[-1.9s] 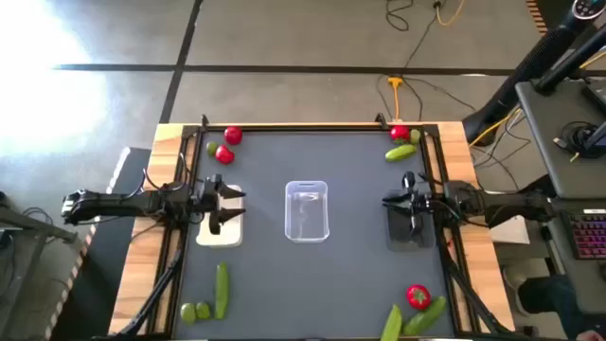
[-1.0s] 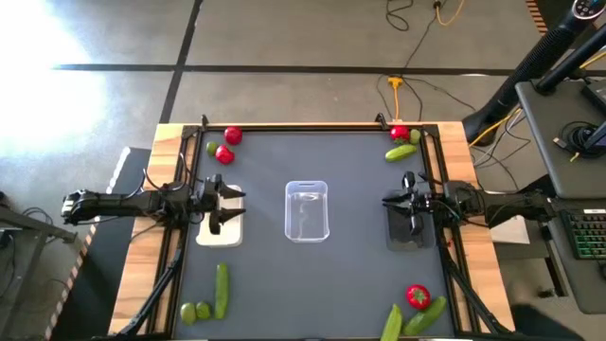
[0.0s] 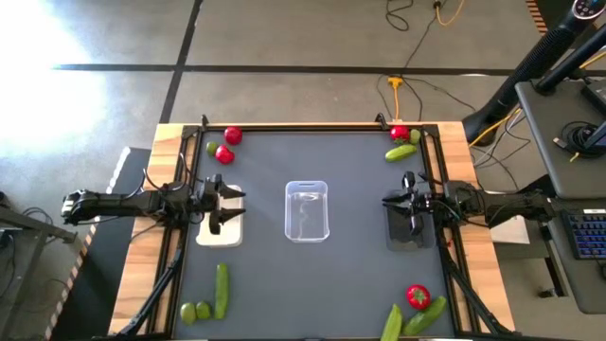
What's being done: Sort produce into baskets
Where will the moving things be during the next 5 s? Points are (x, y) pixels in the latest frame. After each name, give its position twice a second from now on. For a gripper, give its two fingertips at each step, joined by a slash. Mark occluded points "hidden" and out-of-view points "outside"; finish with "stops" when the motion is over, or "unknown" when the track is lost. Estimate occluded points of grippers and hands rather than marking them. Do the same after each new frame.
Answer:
robot's right gripper: (380, 206)/(380, 204) (380, 206)/(380, 204) (380, 206)/(380, 204) (380, 206)/(380, 204) (380, 206)/(380, 204) (393, 209)/(391, 207) (391, 263)/(388, 261) (386, 313)/(383, 310) outside/(388, 339) (403, 334)/(394, 316) outside/(394, 319)

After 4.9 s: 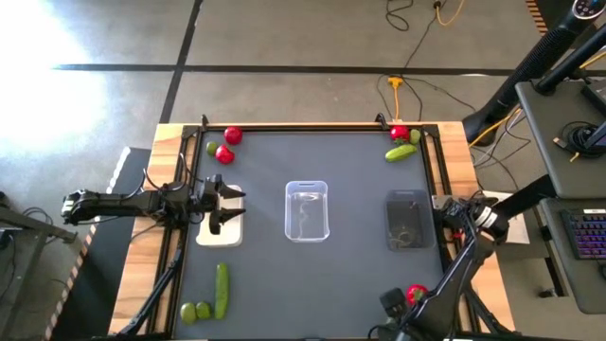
light green cucumber: hidden (391, 325) (390, 324) (388, 323) (387, 321) (393, 291) (405, 243) (410, 215) (406, 218) (402, 222) (402, 223)
robot's right gripper: outside/(397, 321) outside/(388, 323) (403, 339)/(384, 320) (395, 334)/(385, 323) (396, 331)/(385, 319) (386, 282)/(381, 273) (405, 209)/(414, 203) (403, 219)/(412, 217) (402, 220)/(413, 217) (396, 224)/(406, 218) (394, 228)/(408, 219)

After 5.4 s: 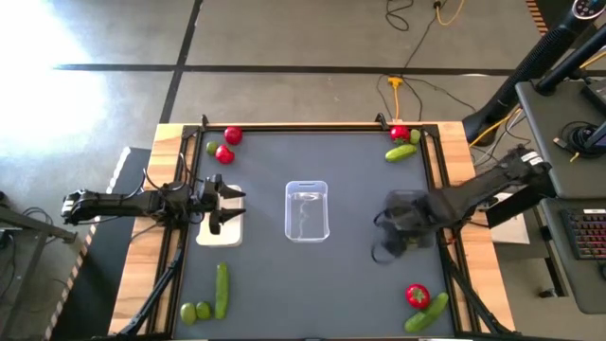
curved green cucumber: (428, 314) (428, 314) (428, 314) (428, 314) hidden hidden hidden (411, 211) (415, 215) (416, 221) (416, 221)
robot's right gripper: (393, 243)/(404, 229) (428, 298)/(432, 280) (440, 317)/(439, 298) (439, 325)/(437, 304) (443, 334)/(442, 321) (399, 273)/(401, 262) (412, 223)/(423, 219) (411, 223)/(422, 220) (410, 224)/(424, 220) (405, 213)/(419, 207) (386, 169)/(403, 167)

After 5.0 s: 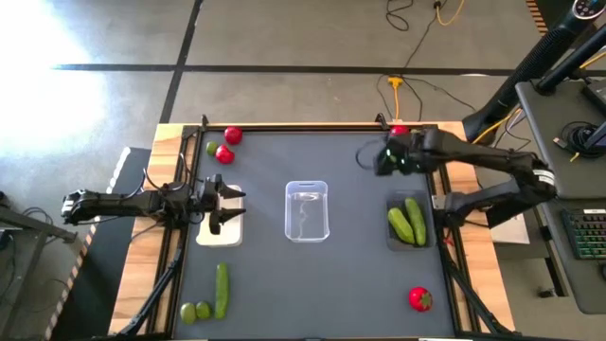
short green cucumber: (401, 152) (401, 152) (401, 152) (402, 152) (406, 153) (410, 166) (409, 192) (407, 217) stops
robot's right gripper: (386, 169)/(403, 167) (383, 152)/(404, 157) (390, 149)/(409, 153) (390, 152)/(407, 156) (403, 163)/(412, 164) (403, 165)/(412, 165) (403, 213)/(412, 211) (410, 226)/(419, 222) (410, 233)/(422, 224) (398, 234)/(411, 224) (354, 234)/(362, 223)

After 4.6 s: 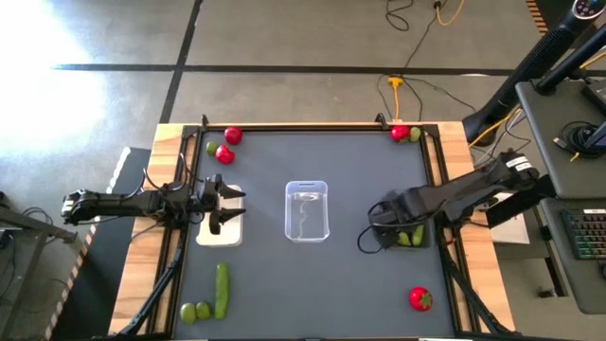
robot's left gripper: (246, 196)/(246, 210) (246, 196)/(246, 210) (246, 195)/(246, 209) (237, 188)/(231, 203) (220, 216)/(204, 231) (248, 235)/(241, 245) (231, 257)/(236, 263) (218, 271)/(230, 279) (214, 275)/(229, 284) (216, 285)/(231, 293) (223, 292)/(236, 300)
robot's right gripper: (394, 233)/(407, 223) (344, 244)/(351, 231) (315, 279)/(316, 262) (295, 292)/(296, 274) (292, 273)/(295, 257) (293, 271)/(296, 255) (296, 269)/(299, 254) (301, 281)/(302, 266) (311, 303)/(311, 288) (326, 328)/(325, 311) outside/(334, 325)

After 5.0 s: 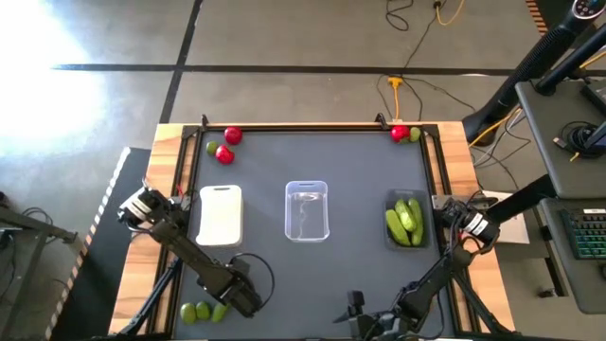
long green cucumber: (228, 296) hidden (313, 260) (344, 244) (353, 263) (346, 285) (341, 287) (343, 283) (367, 255) (398, 218) (403, 215)
robot's left gripper: (223, 292)/(236, 300) (253, 280)/(260, 286) (324, 248)/(329, 257) (359, 227)/(363, 235) (356, 267)/(359, 277) (349, 279)/(353, 296) (332, 294)/(334, 310) (331, 307)/(333, 322) (336, 306)/(338, 320) (335, 303)/(338, 317) (338, 308)/(342, 323)
robot's right gripper: outside/(334, 325) outside/(341, 330) (352, 330)/(351, 320) (371, 307)/(371, 305) (380, 309)/(380, 307) (371, 312)/(370, 303) (348, 302)/(346, 283) (347, 292)/(348, 275) (360, 274)/(362, 264) (400, 224)/(409, 218) (403, 223)/(415, 213)

